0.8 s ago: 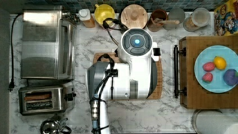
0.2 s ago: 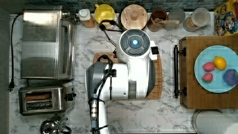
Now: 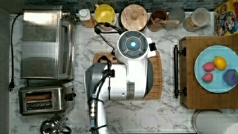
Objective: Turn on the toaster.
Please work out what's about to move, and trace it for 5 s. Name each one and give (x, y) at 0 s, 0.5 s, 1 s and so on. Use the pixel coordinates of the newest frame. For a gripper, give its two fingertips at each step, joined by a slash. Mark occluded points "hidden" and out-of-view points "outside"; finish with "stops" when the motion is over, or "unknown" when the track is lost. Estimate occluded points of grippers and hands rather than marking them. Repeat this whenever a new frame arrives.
gripper: (127, 61)/(124, 59) (115, 66)/(111, 65) (97, 75)/(93, 75) (85, 86)/(82, 86) (78, 94)/(74, 95) (71, 103)/(68, 104) (66, 102)/(63, 103) (68, 99)/(65, 100) (72, 98)/(69, 98) (74, 94)/(71, 95) (74, 94)/(71, 95)

